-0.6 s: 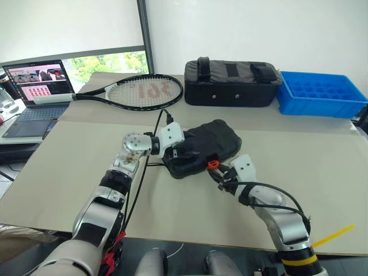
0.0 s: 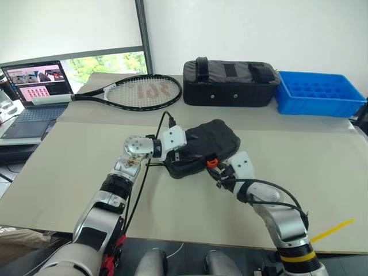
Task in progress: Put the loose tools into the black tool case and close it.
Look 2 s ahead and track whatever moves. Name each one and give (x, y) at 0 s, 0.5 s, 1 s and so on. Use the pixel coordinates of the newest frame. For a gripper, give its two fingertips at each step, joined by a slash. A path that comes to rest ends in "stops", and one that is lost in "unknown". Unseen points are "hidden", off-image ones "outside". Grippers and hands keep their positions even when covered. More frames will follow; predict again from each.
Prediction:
black tool case with orange latch: (201, 148) (202, 148) (200, 149) (199, 149) (194, 149)
right gripper: (207, 168)/(217, 163) (204, 171)/(221, 160) (214, 168)/(219, 165) (208, 166)/(213, 163) (203, 165)/(208, 162)

